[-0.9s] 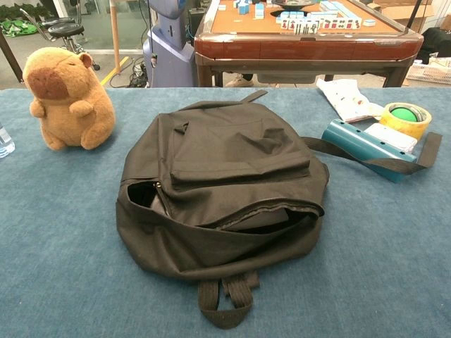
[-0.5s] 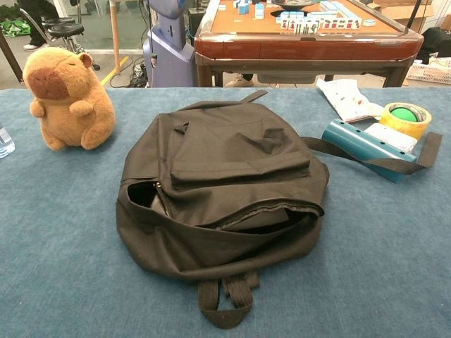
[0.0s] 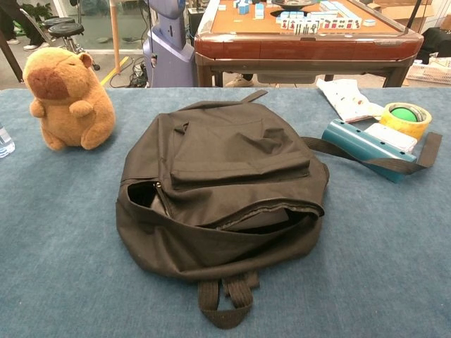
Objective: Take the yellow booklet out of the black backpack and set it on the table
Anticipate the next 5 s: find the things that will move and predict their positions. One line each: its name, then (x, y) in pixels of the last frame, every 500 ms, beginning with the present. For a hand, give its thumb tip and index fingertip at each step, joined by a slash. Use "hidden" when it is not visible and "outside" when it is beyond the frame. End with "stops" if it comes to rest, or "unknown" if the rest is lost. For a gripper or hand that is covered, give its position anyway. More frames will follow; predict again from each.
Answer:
black backpack: (222, 196) (222, 196) (222, 196) (222, 196) (222, 195) (222, 191) (223, 181) stops
left robot hand: outside (108, 189)/(166, 99) (196, 209)/(249, 125) (254, 220)/(303, 143) (268, 215)/(297, 157) (246, 147)/(251, 117) (240, 108)/(250, 71) (241, 106)/(251, 68) (239, 106)/(249, 68) (236, 110)/(245, 73) (232, 112)/(241, 75)
right robot hand: outside outside outside outside outside outside (414, 200)/(385, 156) (331, 207)/(311, 171) (282, 218)/(266, 187) (277, 233)/(262, 202) (268, 239)/(252, 206)

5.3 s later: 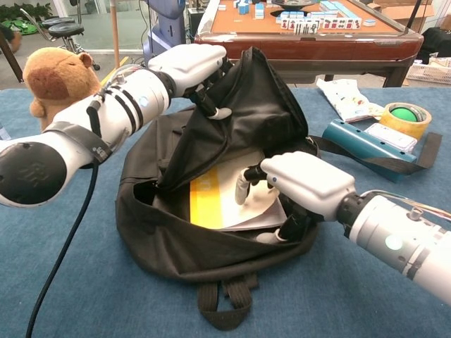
black backpack: (221, 182) (221, 182) (219, 181) (219, 180) (218, 179) (219, 179) (220, 184) (221, 195) stops
yellow and white booklet: (234, 184) (234, 184) (231, 178) (232, 169) (243, 157) (285, 119) (360, 73) (424, 72) (413, 126) (352, 170) (341, 180)
left robot hand: (230, 112)/(240, 75) (230, 112)/(238, 75) (226, 111)/(234, 74) (222, 105)/(229, 69) (219, 101)/(225, 65) (219, 105)/(226, 67) (215, 124)/(230, 80) (193, 143)/(225, 86) (146, 113)/(176, 50) (102, 106)/(128, 43) (45, 103)/(67, 39)
right robot hand: (257, 238)/(240, 203) (248, 237)/(232, 203) (238, 219)/(226, 200) (237, 195)/(228, 187) (251, 151)/(241, 155) (270, 105)/(257, 121) outside outside outside (373, 103)/(353, 46) outside

